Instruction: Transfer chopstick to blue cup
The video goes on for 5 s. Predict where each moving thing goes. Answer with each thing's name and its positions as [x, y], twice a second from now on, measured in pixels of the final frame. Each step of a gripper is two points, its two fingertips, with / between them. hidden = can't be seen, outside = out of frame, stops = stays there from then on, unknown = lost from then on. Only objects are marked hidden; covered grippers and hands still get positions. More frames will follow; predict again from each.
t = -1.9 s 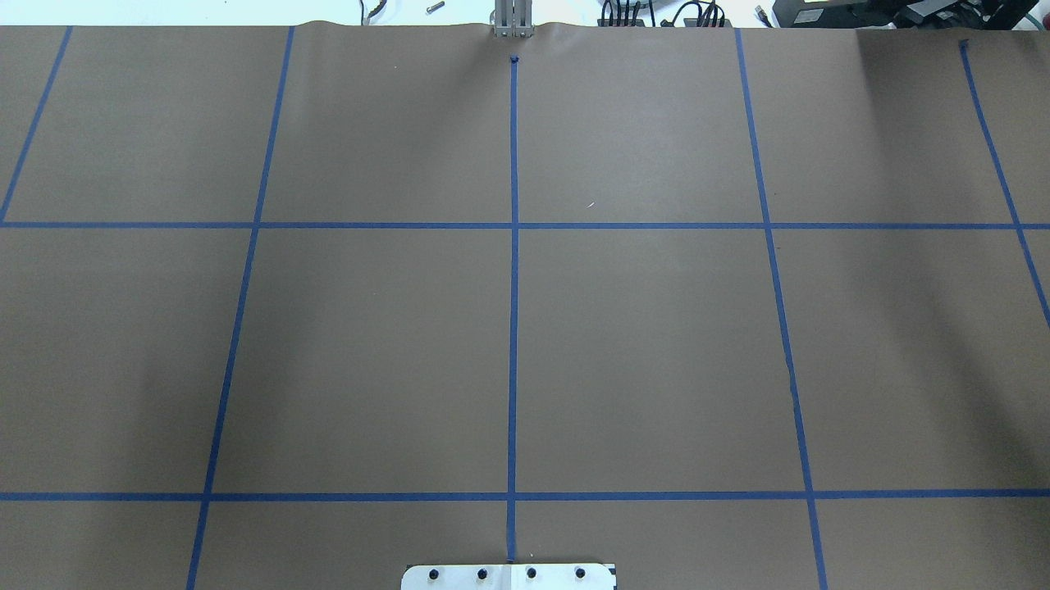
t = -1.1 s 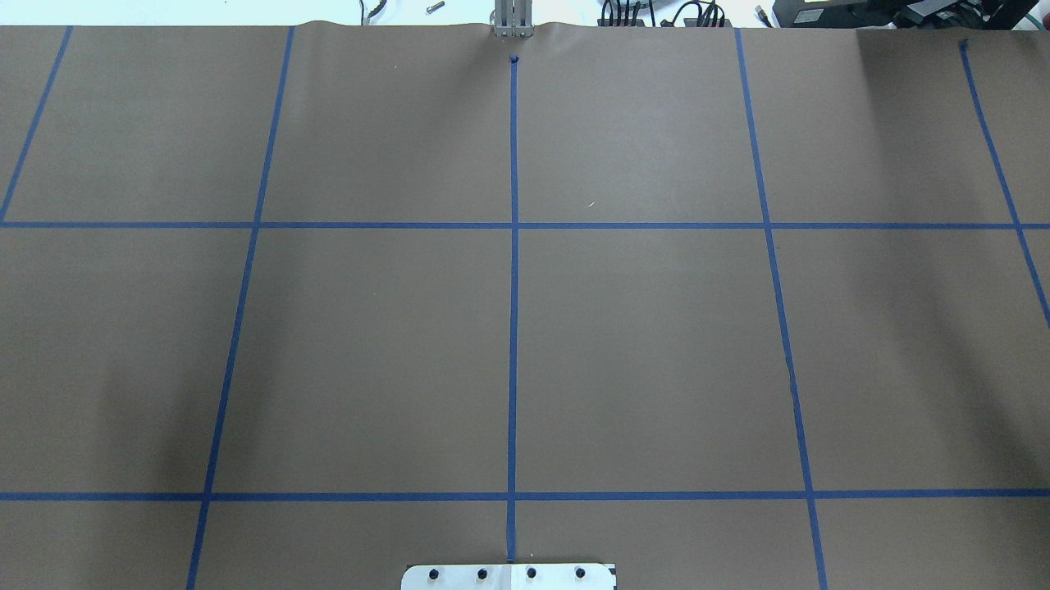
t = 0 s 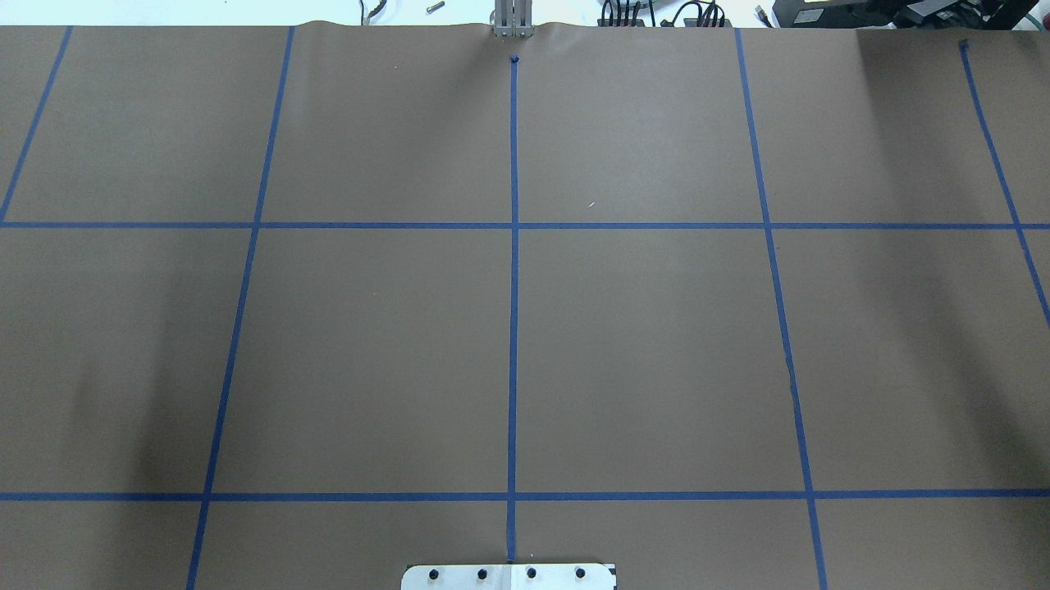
robot's right gripper: outside outside outside outside outside outside outside outside outside [1048, 247]/outside [1042, 235]/outside

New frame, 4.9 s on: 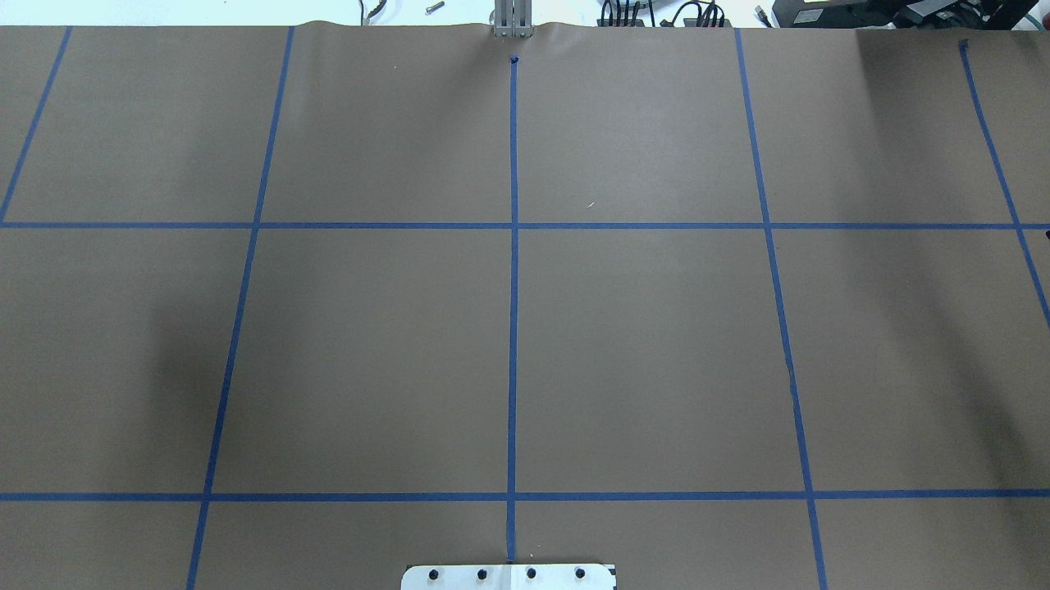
blue cup: hidden [180, 156] [404, 206] [497, 221] [506, 229] [509, 242] [510, 252] stops
robot's left gripper: outside [147, 156]/[150, 155] [378, 212]/[382, 212] [466, 223]/[469, 222] [480, 239]/[483, 238] [483, 248]/[487, 246] [464, 247]/[504, 238] [363, 247]/[429, 230] [278, 251]/[346, 238] [266, 254]/[334, 244] [268, 254]/[336, 243]
robot's right gripper: [1042, 236]/outside [1038, 230]/outside [1031, 229]/outside [1031, 229]/outside [1031, 229]/outside [1031, 229]/outside [1030, 227]/outside [1029, 222]/outside outside outside outside

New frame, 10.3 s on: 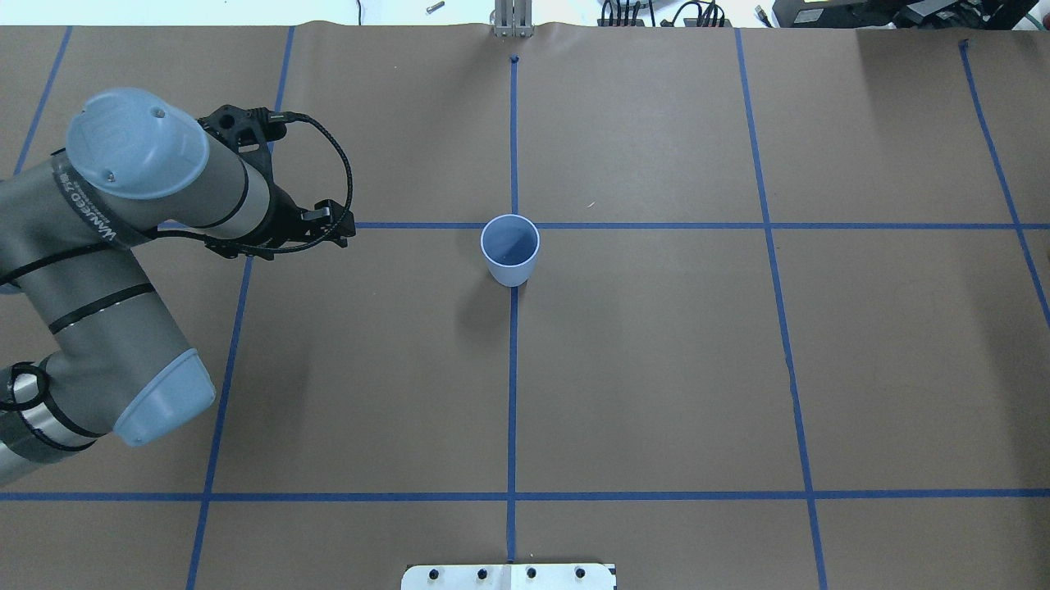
pink chopstick: hidden hidden hidden [933, 75] [687, 106] [593, 144] [542, 190] [534, 216] [524, 263] [510, 265] [510, 265]
robot's left gripper: [273, 252]/[340, 241] [279, 251]/[345, 238] [279, 249]/[346, 237] [272, 241]/[339, 231] [261, 232]/[329, 224] [260, 232]/[328, 224] [260, 235]/[328, 227] [261, 234]/[328, 226] [258, 230]/[326, 222] [221, 206]/[290, 200] [86, 165]/[159, 166]
robot's right gripper: outside outside outside [896, 43]/[903, 49] [637, 107]/[645, 113] [558, 161]/[566, 166] [540, 182]/[549, 187] [532, 179]/[543, 185] [521, 153]/[573, 182] [630, 84]/[699, 131] [841, 81]/[909, 106]

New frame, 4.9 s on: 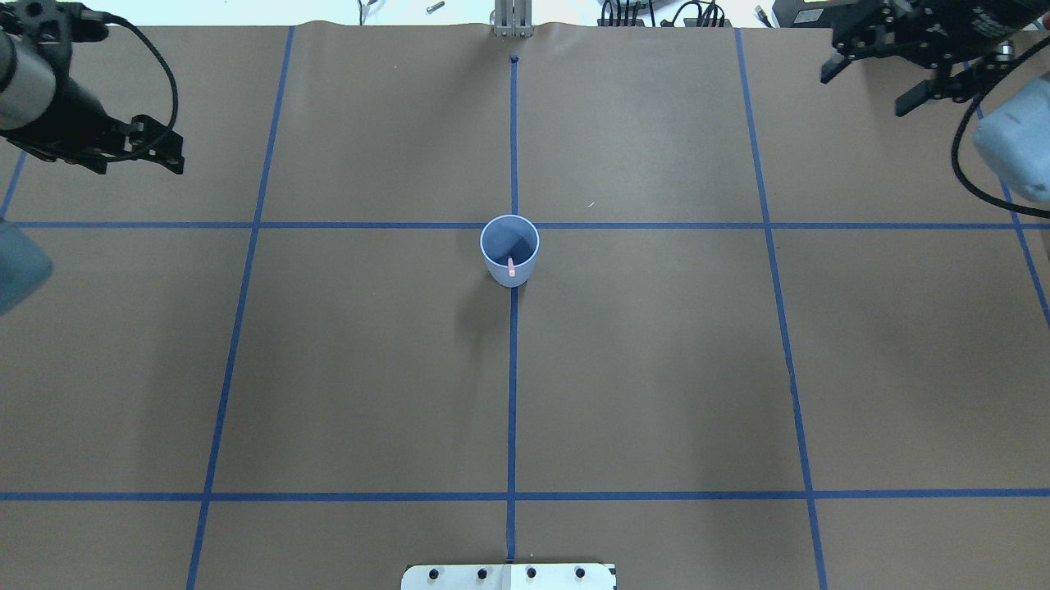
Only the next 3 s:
robot's left gripper: [104, 169]/[176, 169] outside/[31, 161] outside/[7, 160] stops
robot's right gripper: [819, 78]/[886, 106] [991, 123]/outside [1029, 157]/outside [1032, 162]/outside [1038, 167]/outside stops

